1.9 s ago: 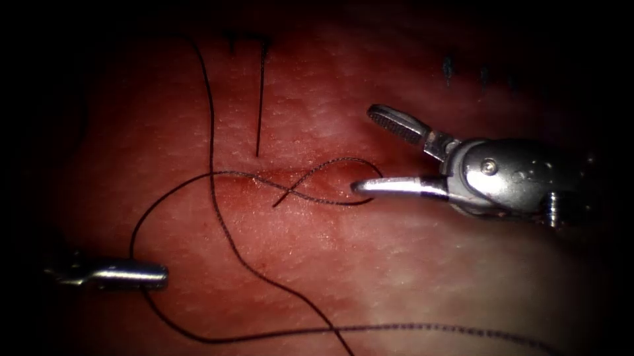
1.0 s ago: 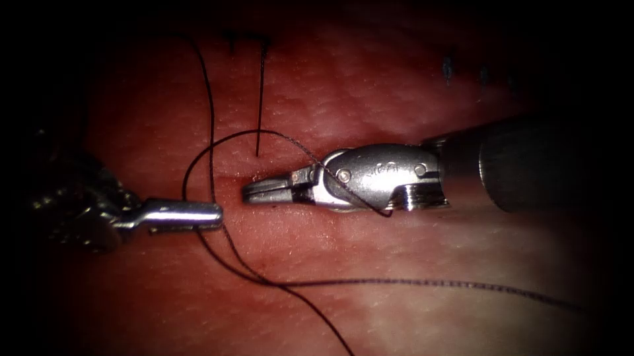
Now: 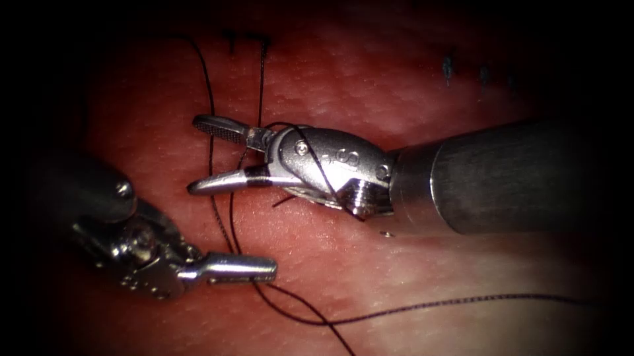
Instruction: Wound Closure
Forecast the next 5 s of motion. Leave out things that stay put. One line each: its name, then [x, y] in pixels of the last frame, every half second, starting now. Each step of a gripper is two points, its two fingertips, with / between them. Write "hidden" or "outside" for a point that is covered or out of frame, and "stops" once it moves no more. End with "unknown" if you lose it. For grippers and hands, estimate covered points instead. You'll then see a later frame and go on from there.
black suture thread: [272, 218] [279, 206] [283, 195] [284, 182] [285, 176] [285, 180] [283, 206] [281, 216] [282, 207] [282, 198] [282, 190]
left gripper: [276, 265]/[274, 276] [253, 191]/[251, 203] [243, 134]/[240, 146] [250, 101]/[247, 115] [254, 92]/[251, 105] [228, 100]/[225, 112] [211, 162]/[207, 173] [235, 218]/[230, 228] [238, 197]/[233, 208] [241, 176]/[237, 188] [244, 155]/[241, 168]
right gripper: [194, 121]/[188, 189] [199, 131]/[202, 196] [202, 147]/[211, 208] [203, 173]/[213, 227] [204, 185]/[215, 235] [210, 144]/[213, 208] [228, 113]/[229, 176] [241, 92]/[230, 146] [248, 85]/[231, 134] [255, 78]/[232, 121] [262, 71]/[234, 109]

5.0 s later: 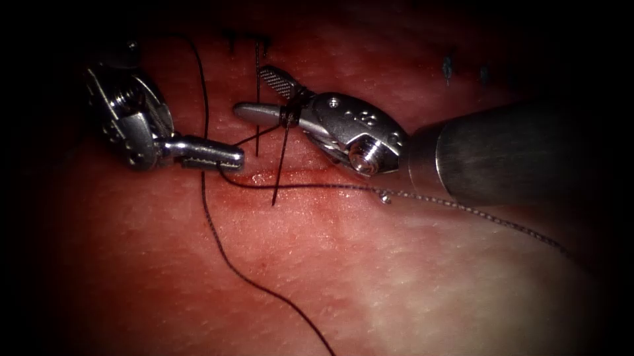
black suture thread: [282, 190] [280, 177] [273, 165] [269, 182] [274, 186] [278, 189] [279, 191] [277, 188] [277, 183] [271, 188] [263, 196]
left gripper: [244, 155]/[241, 168] [223, 134]/[222, 147] [199, 93]/[201, 103] outside outside outside outside outside outside outside outside
right gripper: [262, 71]/[234, 109] [257, 81]/[238, 105] [261, 114]/[256, 121] [260, 165]/[254, 173] [269, 209]/[263, 217] [276, 240]/[270, 248] [274, 249]/[268, 257] [263, 254]/[257, 262] [255, 257]/[249, 265] outside outside

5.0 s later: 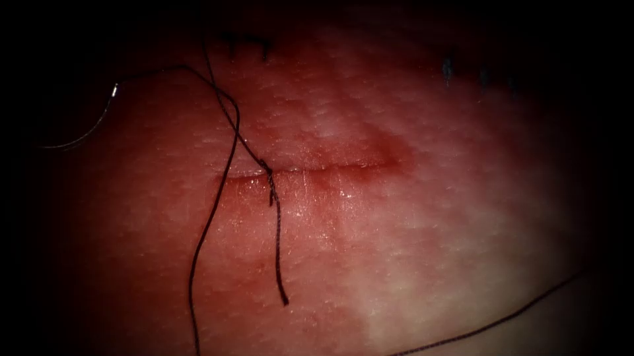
black suture thread: [263, 196] [268, 199] [260, 198] [273, 207] [276, 211] [266, 202] [252, 182] [248, 175] [271, 179] [293, 180] [299, 182]
left gripper: outside outside outside outside outside outside [244, 60]/[248, 79] [215, 84]/[222, 99] [174, 96]/[181, 109] [196, 89]/[202, 102] [219, 85]/[224, 98]
right gripper: outside [404, 249]/[386, 320] [345, 180]/[319, 253] [343, 283]/[330, 331] outside [379, 274]/[377, 310] [182, 182]/[180, 197] [176, 105]/[173, 115] [206, 65]/[202, 75] [216, 96]/[213, 107] [214, 145]/[216, 157]

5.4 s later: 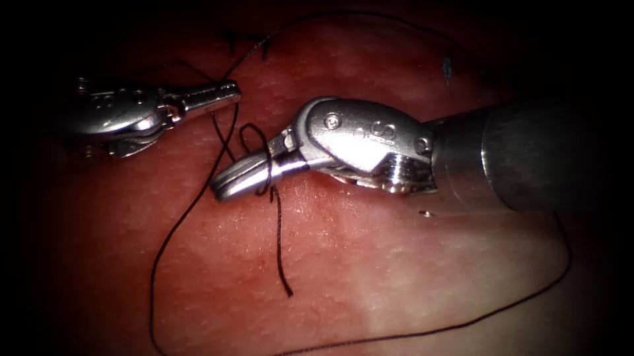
black suture thread: [301, 184] [301, 188] [301, 190] [300, 195] [298, 201] [294, 209] [288, 216] [282, 217] [282, 217] [282, 216] [287, 203]
left gripper: [236, 83]/[240, 96] [239, 95]/[243, 107] [237, 98]/[241, 110] [228, 152]/[232, 165] [219, 206]/[222, 219] [214, 238]/[217, 252] outside outside outside outside outside
right gripper: [212, 185]/[218, 198] [223, 204]/[266, 257] [247, 230]/[297, 274] [252, 223]/[287, 255] [257, 215]/[276, 235] [261, 188]/[269, 199] [259, 149]/[267, 159] [250, 134]/[259, 142] [249, 129]/[258, 137] [247, 124]/[256, 132] [259, 106]/[262, 137]

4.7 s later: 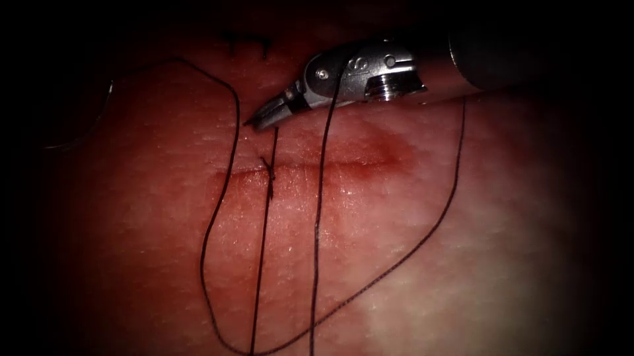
black suture thread: [282, 216] [289, 194] [289, 185] [282, 183] [271, 183] [271, 183] [273, 183] [273, 183] [277, 182] [279, 184] [296, 182]
left gripper: outside [277, 181]/[275, 211] outside outside [336, 12]/[337, 21] [329, 10]/[330, 19] [349, 15]/[350, 23] [322, 0]/[325, 3] outside [259, 39]/[262, 46] [244, 67]/[247, 77]
right gripper: [247, 123]/[256, 130] [266, 95]/[266, 142] [243, 103]/[235, 165] [191, 134]/[175, 197] [176, 136]/[158, 193] [192, 165]/[184, 193] [170, 153]/[167, 162] [148, 169]/[146, 179] [118, 191]/[115, 204] [152, 133]/[143, 171] [175, 102]/[156, 142]

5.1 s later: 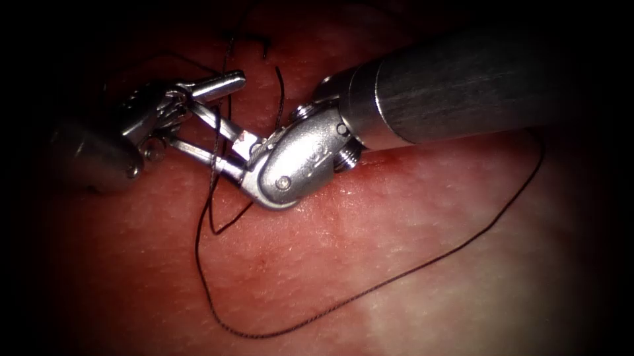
black suture thread: [299, 182] [297, 170] [295, 165] [292, 160] [292, 160] [292, 160] [295, 168] [298, 178] [301, 186] stops
left gripper: [242, 73]/[245, 83] [212, 97]/[216, 107] [197, 110]/[202, 120] [212, 121]/[216, 133] [226, 123]/[230, 134] [226, 128]/[229, 139] outside outside outside outside outside
right gripper: [179, 96]/[158, 136] [222, 118]/[200, 146] [252, 100]/[221, 141] [280, 76]/[247, 104] [287, 73]/[261, 87] [277, 78]/[268, 85] [278, 116]/[272, 122] [281, 162]/[275, 169] [283, 202]/[277, 210] [283, 218]/[274, 230] [295, 228]/[275, 258]

